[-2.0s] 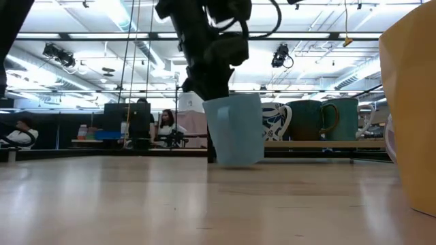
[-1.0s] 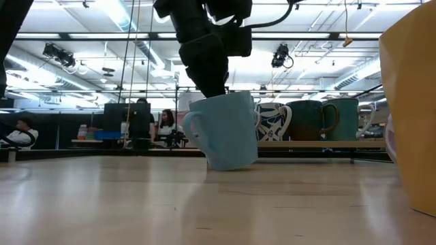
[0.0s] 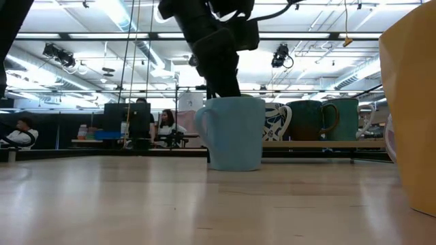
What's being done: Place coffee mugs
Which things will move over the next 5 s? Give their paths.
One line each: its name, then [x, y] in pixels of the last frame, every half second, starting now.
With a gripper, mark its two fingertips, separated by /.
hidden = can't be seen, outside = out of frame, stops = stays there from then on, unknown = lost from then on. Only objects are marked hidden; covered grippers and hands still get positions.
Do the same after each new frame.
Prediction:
light blue mug: [232, 133] [234, 134] [234, 134] [234, 134] [234, 134] [234, 134] [234, 134] [246, 122] [261, 106] [275, 91] [278, 100]
robot's left gripper: [240, 112]/[241, 110] [248, 102]/[249, 100] [213, 73]/[211, 69] [168, 68]/[164, 63] [152, 116]/[150, 111] [159, 113]/[157, 107] stops
robot's right gripper: outside outside outside [282, 3]/[272, 12] [264, 59]/[253, 66] [259, 97]/[249, 102] [261, 106]/[251, 110] [253, 109]/[253, 109] [272, 84]/[272, 84] [296, 69]/[295, 69] [294, 84]/[293, 84]

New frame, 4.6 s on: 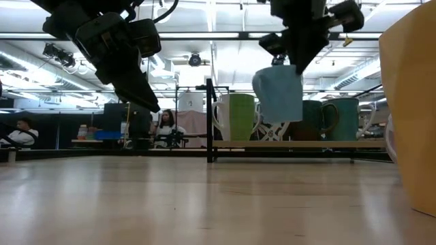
light blue mug: [279, 94] [278, 102] [277, 109] [275, 114] [274, 118] stops
robot's right gripper: [297, 73]/[296, 73] [293, 86]/[292, 87] [290, 93]/[289, 93] [288, 101]/[287, 101] [289, 101]/[286, 101] [292, 100]/[284, 102] [292, 100]/[283, 102] [292, 97]/[284, 97] [303, 52]/[298, 55] [369, 1]/[366, 14] outside

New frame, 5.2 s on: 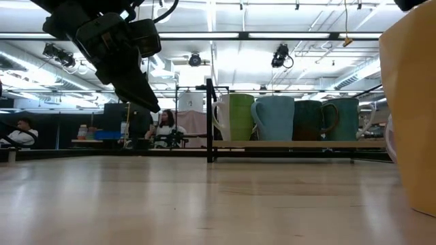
pink ribbed mug: [420, 135] [420, 135] [420, 135] [415, 135] [404, 136] [389, 136] [374, 136] [370, 136] [359, 137] [352, 138] [349, 138]
robot's left gripper: [160, 112]/[158, 106] [160, 112]/[158, 106] [160, 112]/[158, 106] [160, 112]/[158, 106] [160, 112]/[158, 106] [160, 112]/[158, 106] [160, 112]/[158, 106] [160, 112]/[158, 105] [160, 112]/[159, 105] [172, 100]/[170, 92] [171, 100]/[170, 92]
robot's right gripper: outside outside outside outside outside outside [417, 104]/[415, 120] [421, 114]/[418, 129] [408, 127]/[404, 142] [385, 134]/[381, 146] [379, 138]/[371, 148]

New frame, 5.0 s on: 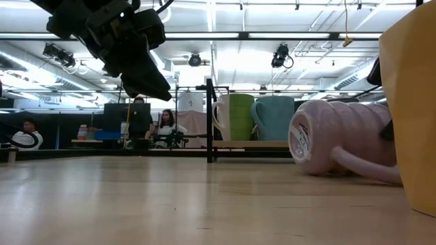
pink ribbed mug: [349, 138] [347, 137] [347, 122] [347, 112] [349, 86] [349, 76] [346, 96] [339, 109] [333, 112] [330, 114] [326, 116]
robot's right gripper: [379, 138]/[371, 148] [368, 132]/[366, 135] [364, 92]/[362, 96] [356, 89]/[355, 93] [360, 62]/[359, 65] [349, 54]/[349, 56] [342, 87]/[343, 88] [335, 100]/[336, 100] [323, 104]/[324, 105] [315, 109]/[317, 110] [310, 108]/[313, 110]

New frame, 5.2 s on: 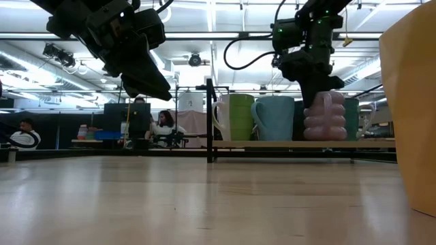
robot's right gripper: [308, 108]/[312, 110] [306, 108]/[312, 111] [301, 104]/[307, 107] [305, 71]/[310, 76] [327, 51]/[331, 58] [332, 71]/[337, 75] [336, 97]/[340, 97] [314, 107]/[318, 107] [307, 108]/[311, 108] [312, 81]/[316, 85] [314, 20]/[312, 34]

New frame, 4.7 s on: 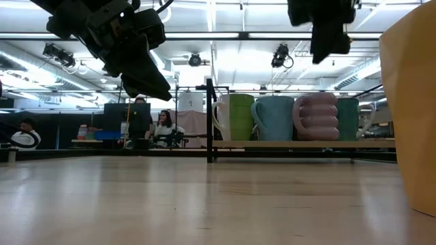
yellow mug: [435, 110] [435, 110] [435, 110] [435, 110] [435, 110] [435, 110] [430, 107] [405, 92] [380, 77] [389, 95] [406, 122]
robot's right gripper: [313, 57]/[316, 65] outside/[326, 10] outside [430, 9]/[400, 36] [420, 41]/[391, 61] [421, 64]/[392, 81] [415, 89]/[398, 97] [387, 96]/[384, 98] [364, 70]/[365, 71] [395, 77]/[396, 77] [413, 106]/[414, 106]

